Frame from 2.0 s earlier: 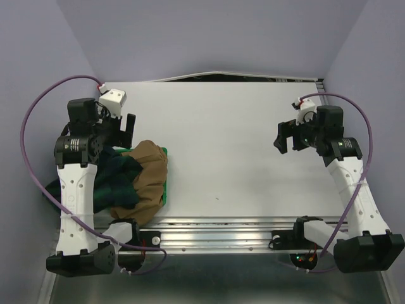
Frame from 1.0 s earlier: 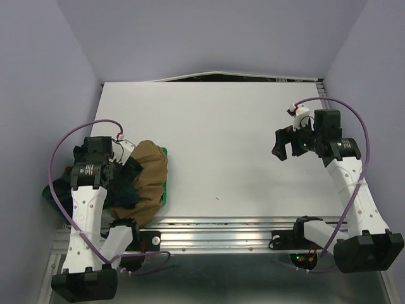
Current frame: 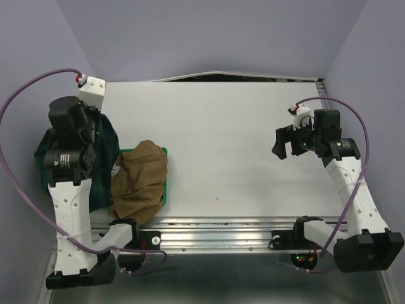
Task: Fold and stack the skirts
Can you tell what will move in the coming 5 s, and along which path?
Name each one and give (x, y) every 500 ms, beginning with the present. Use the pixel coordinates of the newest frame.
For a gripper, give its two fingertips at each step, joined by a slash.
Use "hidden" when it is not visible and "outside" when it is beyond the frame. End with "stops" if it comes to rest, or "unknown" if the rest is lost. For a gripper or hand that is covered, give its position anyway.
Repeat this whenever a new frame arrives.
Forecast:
dark green plaid skirt: (81, 161) (125, 109) (182, 137) (214, 168) (218, 170) (218, 170) (218, 162) (223, 149) stops
robot's left gripper: (84, 115)/(84, 115) (101, 45)/(101, 45) (210, 86)/(210, 86) (251, 164)/(254, 177) (218, 128)/(227, 141) (199, 170)/(203, 183) (204, 146)/(204, 146) (208, 112)/(212, 115) (189, 143)/(194, 150) (188, 160)/(191, 166) (186, 161)/(188, 168)
robot's right gripper: (273, 149)/(292, 141) (272, 146)/(291, 140) (271, 140)/(289, 135) (288, 136)/(303, 140) (280, 152)/(290, 153) (258, 168)/(268, 164) (268, 163)/(268, 163) (276, 137)/(290, 136) (258, 160)/(268, 152) (248, 184)/(255, 167) (257, 188)/(258, 168)

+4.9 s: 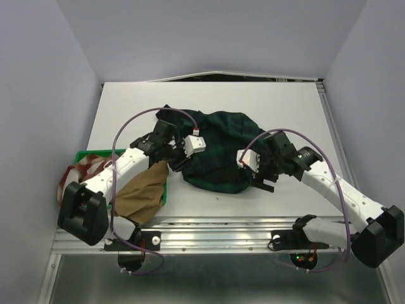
dark green plaid skirt: (223, 150) (223, 150) (222, 150) (222, 150) (222, 149) (223, 147) (227, 143) (238, 141) (242, 143) stops
robot's left gripper: (187, 161)/(190, 168) (186, 158)/(187, 166) (187, 157)/(188, 164) (198, 161)/(199, 175) (209, 161)/(211, 173) (209, 163)/(210, 168) (194, 138)/(194, 138) (195, 140)/(195, 140) (185, 146)/(190, 166) (205, 149)/(202, 169) (221, 155)/(212, 173)
robot's right gripper: (257, 186)/(259, 165) (252, 181)/(253, 168) (248, 178)/(248, 176) (248, 176)/(248, 176) (248, 175)/(248, 175) (249, 177)/(249, 177) (261, 169)/(261, 169) (287, 153)/(287, 153) (287, 158)/(287, 158) (287, 159)/(287, 159) (286, 162)/(286, 162)

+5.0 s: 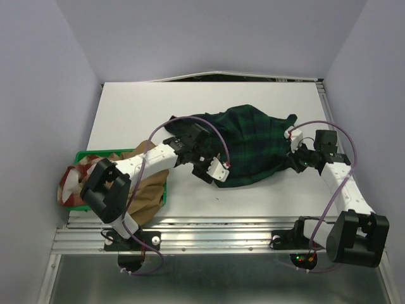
dark green plaid skirt: (242, 143) (242, 143) (233, 141) (232, 144) (232, 144) (232, 144) (226, 132) (236, 108) (236, 119) (235, 113) (238, 90)
robot's left gripper: (221, 155)/(212, 173) (215, 163)/(215, 164) (193, 141)/(193, 142) (194, 152)/(194, 152) (195, 151)/(195, 151) (195, 150)/(196, 151) (192, 138)/(193, 138) (178, 64)/(179, 65) (177, 78)/(178, 78) (196, 57)/(197, 57) (196, 44)/(197, 45)
robot's right gripper: (286, 162)/(286, 162) (287, 164)/(287, 164) (285, 178)/(299, 161) (276, 182)/(284, 162) (273, 184)/(274, 165) (267, 188)/(266, 175) (268, 154)/(268, 154) (301, 69)/(301, 69) (311, 70)/(311, 70) (296, 69)/(296, 69) (301, 46)/(301, 46)

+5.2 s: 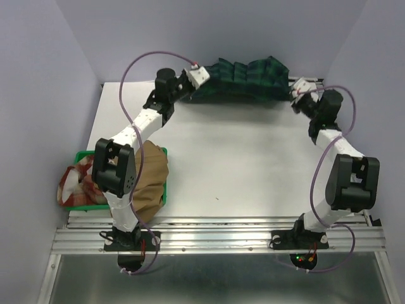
dark green plaid skirt: (239, 82) (241, 118) (241, 144) (241, 144) (242, 145) (247, 148) (249, 149) (238, 156) (227, 166) (230, 173) (237, 181)
robot's left gripper: (200, 79)/(200, 80) (206, 152)/(206, 153) (200, 157)/(202, 173) (197, 139)/(205, 145) (193, 156)/(198, 160) (210, 117)/(218, 123) (206, 110)/(215, 118) (193, 118)/(203, 122) (200, 120)/(207, 124) (224, 134)/(228, 140) (222, 126)/(227, 135)
robot's right gripper: (288, 91)/(288, 91) (281, 151)/(282, 149) (284, 172)/(289, 153) (282, 125)/(290, 117) (281, 170)/(285, 162) (259, 195)/(258, 185) (265, 149)/(270, 143) (258, 164)/(261, 159) (240, 190)/(241, 185) (266, 124)/(276, 113) (262, 130)/(270, 117)

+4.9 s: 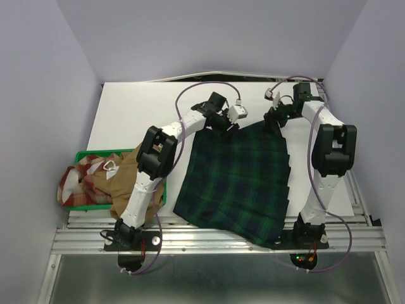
dark green plaid skirt: (237, 181) (237, 181) (237, 180) (239, 177) (243, 156) (242, 150) (239, 157) (240, 167) (240, 167) (240, 165) (243, 151)
robot's left gripper: (225, 131)/(230, 140) (211, 118)/(216, 126) (206, 122)/(211, 130) (209, 129)/(210, 131) (205, 110)/(205, 110) (202, 108)/(202, 108) (197, 119)/(197, 119) (190, 168)/(190, 177) (193, 155)/(195, 165) (200, 163)/(201, 169) (220, 179)/(221, 184)
robot's right gripper: (263, 131)/(270, 118) (261, 125)/(268, 112) (264, 128)/(264, 126) (265, 124)/(265, 124) (267, 89)/(267, 89) (271, 90)/(271, 90) (275, 112)/(275, 112) (276, 184)/(278, 161) (268, 154)/(275, 140) (257, 154)/(264, 148) (237, 127)/(244, 121)

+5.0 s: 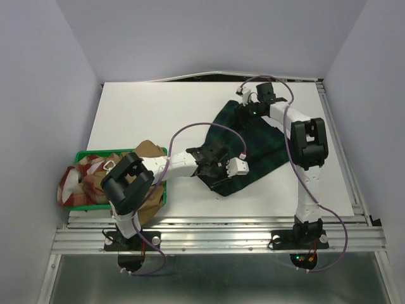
dark green plaid skirt: (244, 150) (238, 151) (235, 151) (230, 147) (225, 141) (226, 141) (227, 142) (228, 143) (230, 144) stops
robot's left gripper: (221, 180)/(222, 186) (225, 167)/(230, 174) (221, 172)/(226, 179) (225, 174)/(230, 179) (224, 163)/(231, 167) (226, 165)/(234, 170) (227, 168)/(227, 168) (231, 167)/(231, 167) (242, 165)/(242, 165) (243, 174)/(243, 174) (243, 176)/(243, 176)
robot's right gripper: (235, 126)/(243, 120) (272, 100)/(284, 102) (250, 170)/(250, 171) (242, 169)/(242, 169) (245, 158)/(245, 158) (240, 178)/(240, 178) (239, 177)/(242, 179) (236, 179)/(240, 181) (237, 182)/(237, 182) (240, 182)/(242, 183) (262, 144)/(269, 148)

